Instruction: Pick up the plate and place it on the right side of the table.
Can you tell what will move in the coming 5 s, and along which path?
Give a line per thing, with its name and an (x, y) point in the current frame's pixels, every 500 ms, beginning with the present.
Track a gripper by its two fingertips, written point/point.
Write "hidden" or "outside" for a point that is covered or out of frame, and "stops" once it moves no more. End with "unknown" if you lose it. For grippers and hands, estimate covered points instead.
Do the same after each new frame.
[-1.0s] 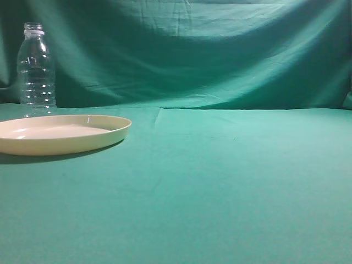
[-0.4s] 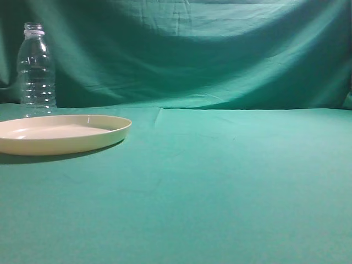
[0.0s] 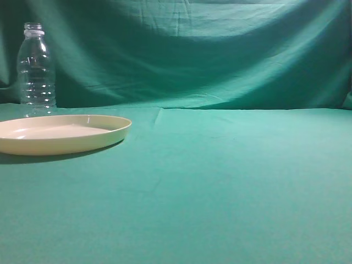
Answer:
cream round plate: (58, 134) (58, 134) (58, 134) (58, 134) (58, 134) (58, 134) (58, 134) (57, 134) (54, 135) (59, 132) (113, 130)
black robot gripper: outside outside outside outside (253, 16)/(263, 20) (132, 68)/(163, 76) (94, 110)/(140, 116) (104, 124)/(140, 128) (114, 130)/(130, 134) (120, 122)/(130, 118) (169, 119)/(177, 115)

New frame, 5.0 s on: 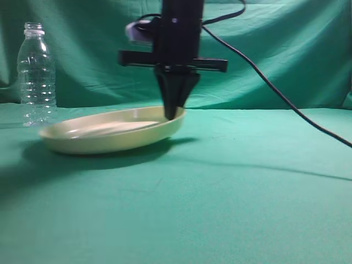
cream round plate: (113, 130) (225, 115) (315, 124) (318, 130) (320, 136) stops
black robot gripper: (169, 119)/(177, 115) (267, 99)/(273, 96) outside outside (351, 116)/(351, 119) outside outside outside outside outside outside

